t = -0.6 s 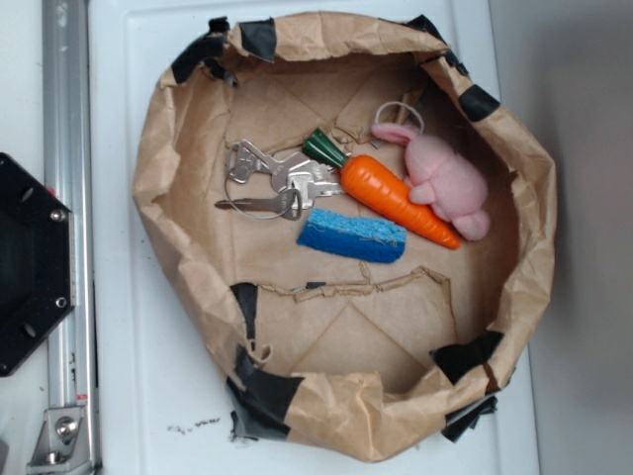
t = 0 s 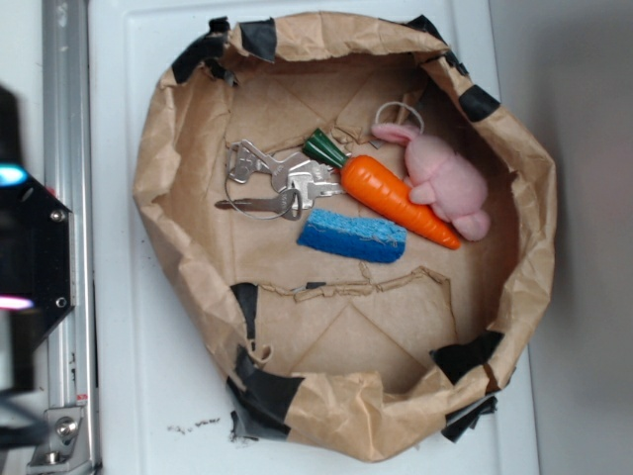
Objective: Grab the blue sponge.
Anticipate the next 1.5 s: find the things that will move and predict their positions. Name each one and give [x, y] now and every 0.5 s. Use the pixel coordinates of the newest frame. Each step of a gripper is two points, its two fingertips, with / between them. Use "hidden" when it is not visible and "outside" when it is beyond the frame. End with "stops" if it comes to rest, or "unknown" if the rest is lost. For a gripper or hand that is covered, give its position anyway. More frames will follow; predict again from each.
black robot gripper: outside [354, 143]/[331, 233] [354, 198]/[328, 279] [359, 212]/[344, 265]

